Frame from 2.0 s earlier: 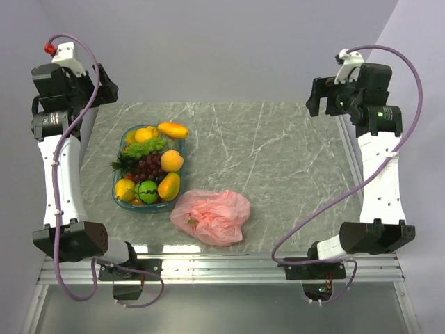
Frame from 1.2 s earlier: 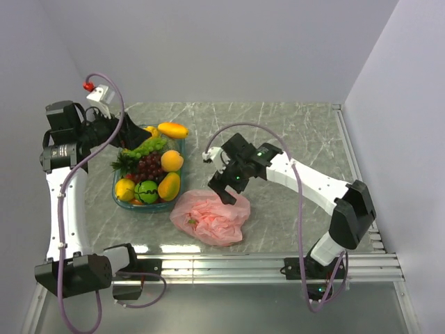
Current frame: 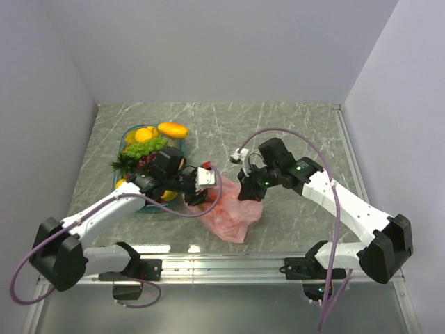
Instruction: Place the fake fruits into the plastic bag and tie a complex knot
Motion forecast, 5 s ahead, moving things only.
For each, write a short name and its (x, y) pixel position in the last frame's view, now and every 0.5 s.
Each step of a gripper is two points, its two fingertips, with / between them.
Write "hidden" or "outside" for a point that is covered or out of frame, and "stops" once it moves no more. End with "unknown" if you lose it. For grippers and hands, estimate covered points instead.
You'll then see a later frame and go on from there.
pink plastic bag: (227, 209) (235, 198) (244, 192) (253, 185) (244, 187) (246, 181) (249, 181) (245, 179) (246, 178) (250, 175) (253, 172)
robot's left gripper: (212, 188)/(213, 200) (219, 176)/(219, 176) (231, 161)/(231, 161) (243, 160)/(243, 160) (224, 142)/(230, 146) (215, 167)/(226, 178) (230, 180)/(234, 184) (209, 165)/(209, 165) (223, 173)/(223, 173) (224, 172)/(224, 172) (219, 173)/(227, 167)
robot's right gripper: (239, 198)/(239, 198) (249, 193)/(259, 181) (259, 166)/(271, 155) (248, 175)/(263, 156) (259, 160)/(259, 160) (262, 155)/(262, 155) (261, 156)/(261, 156) (282, 158)/(282, 158) (279, 158)/(295, 154) (279, 179)/(296, 180) (276, 182)/(276, 182)

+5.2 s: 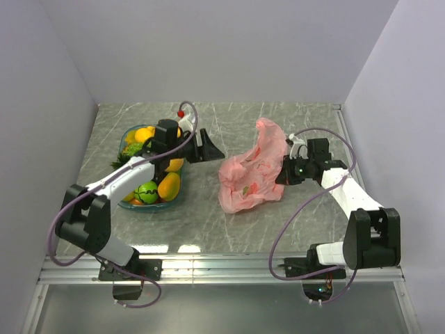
pink plastic bag: (254, 171) (254, 172) (257, 172) (258, 175) (248, 180) (240, 181) (240, 182) (240, 182) (251, 180) (262, 178) (266, 175)
robot's left gripper: (212, 158)/(224, 156) (229, 161)/(243, 171) (205, 161)/(205, 161) (201, 176)/(201, 176) (215, 166)/(221, 184) (227, 150)/(226, 174) (225, 146)/(220, 168) (223, 160)/(223, 161) (207, 160)/(207, 160) (227, 143)/(227, 143) (229, 148)/(229, 148)
robot's right gripper: (276, 181)/(276, 181) (275, 180)/(275, 180) (288, 180)/(288, 180) (306, 163)/(306, 163) (282, 162)/(283, 160) (285, 159)/(299, 155) (277, 172)/(285, 173) (282, 171)/(282, 171) (293, 156)/(296, 156) (292, 135)/(311, 129) (249, 161)/(270, 152)

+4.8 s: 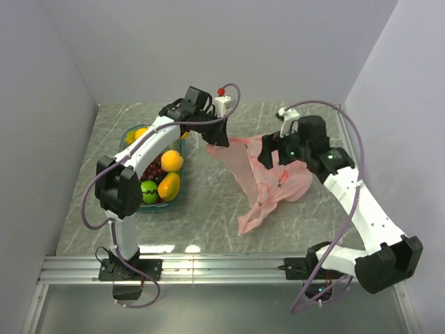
pink plastic bag: (267, 175) (264, 175) (258, 165) (251, 164) (250, 164) (250, 164) (250, 164) (248, 163) (239, 155) (241, 157) (243, 164)
green grape bunch: (146, 147) (146, 147) (146, 147) (146, 147) (146, 147) (146, 147) (146, 147) (148, 138) (163, 125) (209, 136) (225, 149)
robot's left gripper: (229, 146)/(229, 146) (230, 147)/(230, 147) (222, 122)/(231, 128) (158, 104)/(177, 115) (137, 137)/(154, 145) (137, 145)/(147, 150) (142, 146)/(142, 146) (141, 126)/(141, 126) (159, 112)/(159, 112) (209, 121)/(209, 121) (228, 146)/(228, 146)
robot's right gripper: (258, 158)/(278, 150) (251, 166)/(271, 158) (258, 165)/(258, 165) (255, 165)/(255, 165) (254, 165)/(254, 165) (254, 165)/(254, 165) (254, 165)/(254, 165) (254, 163)/(254, 163) (248, 157)/(248, 157) (243, 159)/(243, 159) (240, 161)/(240, 161)

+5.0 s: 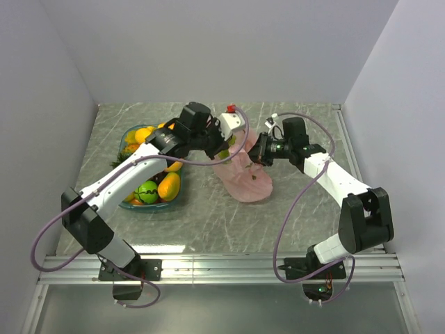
green grape bunch: (225, 149) (222, 171) (225, 174) stops
elongated orange-yellow mango: (173, 130) (173, 130) (173, 130) (173, 130) (173, 130) (173, 130) (173, 130) (176, 127) (197, 117) (239, 166) (234, 163)
robot's left gripper: (228, 146)/(228, 146) (231, 156)/(236, 168) (241, 198)/(239, 211) (205, 152)/(212, 172) (172, 109)/(186, 128) (175, 114)/(183, 135) (176, 124)/(181, 143) (177, 122)/(181, 136) (209, 113)/(212, 134) (247, 163)/(245, 179) (236, 154)/(235, 171)
robot's right gripper: (240, 161)/(240, 161) (242, 166)/(242, 166) (241, 167)/(241, 167) (244, 171)/(244, 171) (246, 174)/(246, 174) stops

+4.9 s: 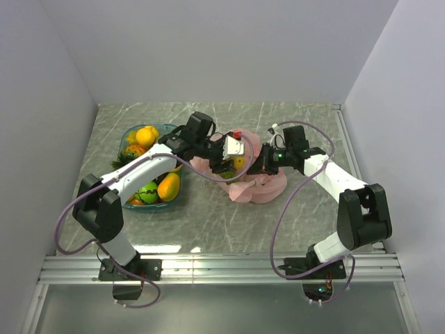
elongated orange-yellow mango: (236, 161) (226, 173) (225, 175) (225, 175) (225, 175) (225, 175) (225, 175) (227, 177) (223, 173) stops
round yellow-orange citrus fruit: (145, 137) (145, 137) (145, 137) (145, 137) (145, 137) (147, 134) (195, 134) (237, 166) (242, 168) (245, 170) (248, 172)
robot's left gripper: (236, 154)/(236, 170) (234, 149)/(233, 175) (175, 142)/(189, 164) (137, 117)/(161, 119) (136, 137)/(157, 134) (139, 137)/(156, 135) (188, 127)/(196, 136) (234, 164)/(242, 176) (227, 153)/(241, 168) (194, 131)/(208, 146) (170, 145)/(186, 160)

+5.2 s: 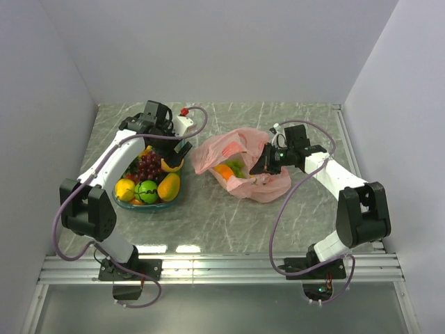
yellow peach with leaf: (172, 161) (172, 161) (179, 152) (208, 149) (238, 163) (237, 157) (238, 153) stops
robot's left gripper: (165, 149)/(180, 165) (166, 154)/(177, 167) (169, 147)/(180, 159) (197, 133)/(205, 149) (230, 163)/(234, 178) (224, 150)/(233, 164) (222, 148)/(230, 167) (235, 212)/(233, 227) (227, 201)/(229, 228) (193, 153)/(209, 174) (137, 178)/(158, 195)

